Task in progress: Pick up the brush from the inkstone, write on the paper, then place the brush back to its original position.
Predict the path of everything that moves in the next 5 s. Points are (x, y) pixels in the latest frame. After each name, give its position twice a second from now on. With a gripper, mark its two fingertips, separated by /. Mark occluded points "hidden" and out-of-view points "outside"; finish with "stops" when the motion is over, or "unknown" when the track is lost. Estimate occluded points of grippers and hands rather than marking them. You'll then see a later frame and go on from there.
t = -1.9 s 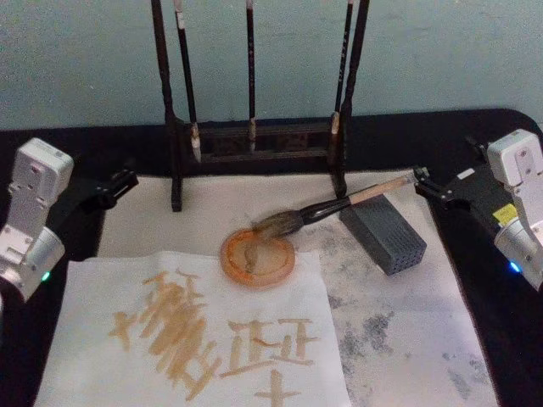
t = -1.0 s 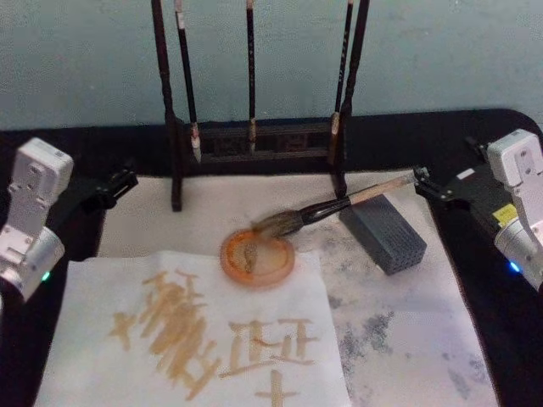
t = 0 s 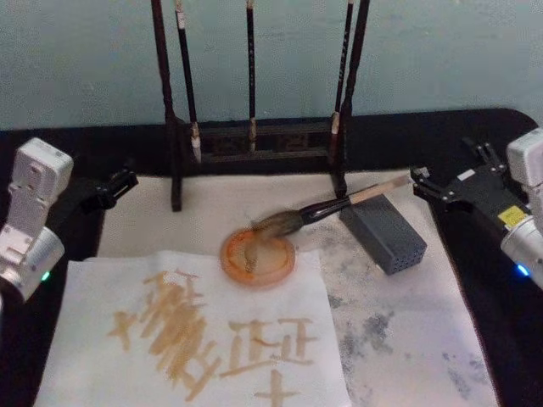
robot's right gripper: (416, 173)/(463, 146) (418, 182)/(464, 158) (434, 183)/(468, 176) (445, 179)/(465, 188) (447, 171)/(459, 189) (433, 175)/(442, 194) (422, 173)/(432, 193) (409, 174)/(418, 193) (395, 176)/(405, 195) (390, 173)/(400, 191) (389, 171)/(399, 189)

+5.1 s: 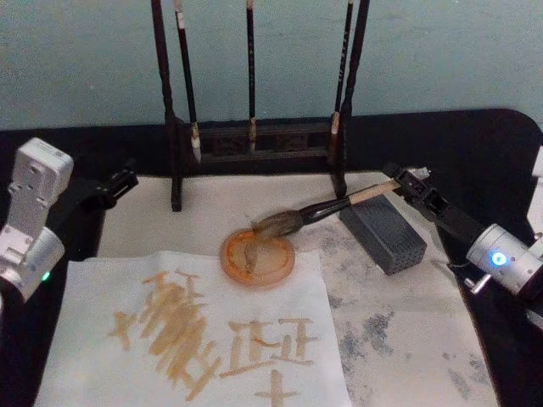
large calligraphy brush: (333, 205) (333, 205) (333, 204) (333, 204) (332, 205) (331, 207) (330, 208) (317, 213) (303, 223) (288, 248) (274, 272)
robot's right gripper: (389, 171)/(399, 189) (391, 174)/(397, 185) (394, 179)/(396, 183) (395, 179)/(397, 182) (407, 167)/(409, 169) (394, 152)/(398, 153) (365, 165)/(371, 161) (352, 165)/(358, 159) (324, 190)/(330, 181) (288, 235)/(294, 224) (283, 245)/(289, 235)

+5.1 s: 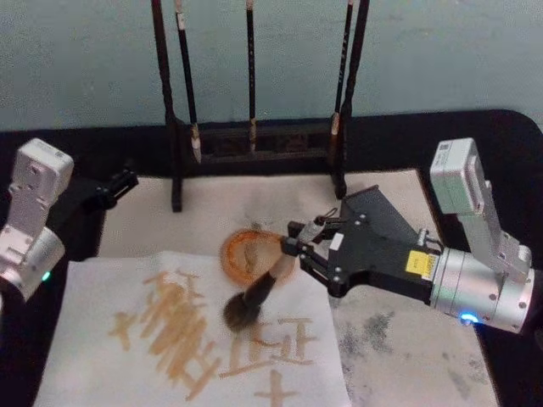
large calligraphy brush: (271, 277) (289, 273) (315, 264) (320, 258) (291, 258) (289, 272) (287, 286) (285, 295) (280, 286) (276, 277) (280, 277)
robot's right gripper: (286, 244)/(291, 234) (313, 239)/(318, 230) (343, 231)/(349, 223) (359, 219)/(364, 210) (317, 226)/(323, 216) (278, 258)/(283, 248) (287, 267)/(292, 258) (332, 253)/(337, 245) (366, 231)/(371, 223) (332, 225)/(337, 216) (285, 256)/(289, 246)

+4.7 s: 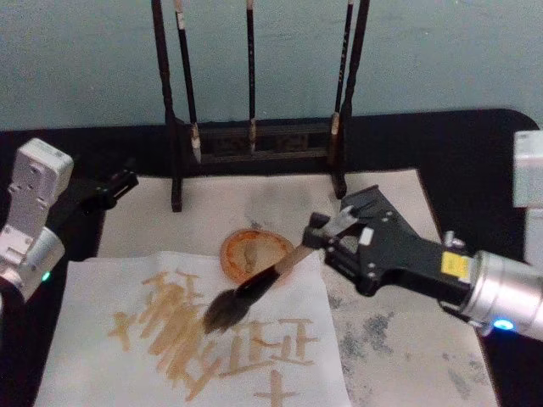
large calligraphy brush: (274, 274) (284, 278) (293, 283) (311, 274) (308, 262) (294, 236) (294, 205) (308, 194) (314, 198) (318, 205) (320, 206)
robot's right gripper: (306, 238)/(311, 228) (286, 259)/(290, 251) (322, 249)/(326, 241) (351, 237)/(356, 230) (354, 220)/(359, 212) (331, 201)/(336, 193) (340, 159)/(344, 154) (353, 150)/(357, 147) (361, 155)/(365, 154) (364, 162)/(368, 162) (369, 165)/(372, 165)

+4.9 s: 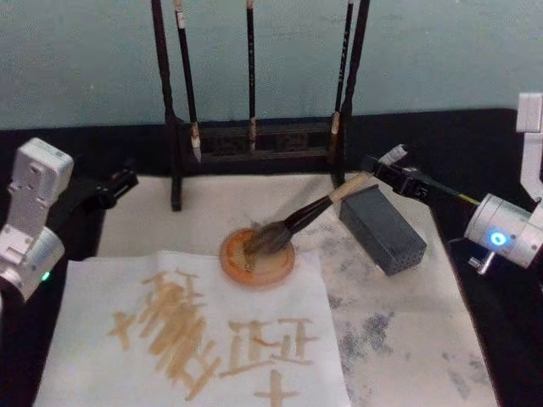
large calligraphy brush: (320, 205) (322, 208) (324, 210) (328, 210) (332, 210) (336, 208) stops
robot's right gripper: (368, 164)/(372, 164) (373, 169)/(377, 169) (377, 172)/(381, 173) (384, 174)/(388, 175) (389, 177)/(393, 178) (392, 181)/(396, 182) (392, 182)/(396, 182) (384, 179)/(400, 183) (389, 180)/(415, 185) (408, 185)/(439, 185) (416, 185)/(457, 174)

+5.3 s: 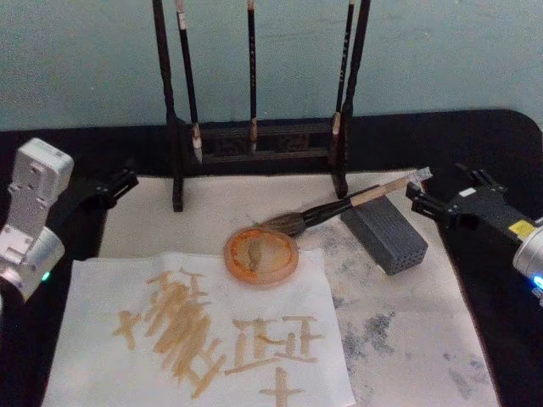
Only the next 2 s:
robot's right gripper: (412, 191)/(456, 172) (392, 204)/(439, 174) (372, 216)/(419, 182) (352, 232)/(396, 194) (353, 231)/(397, 193)

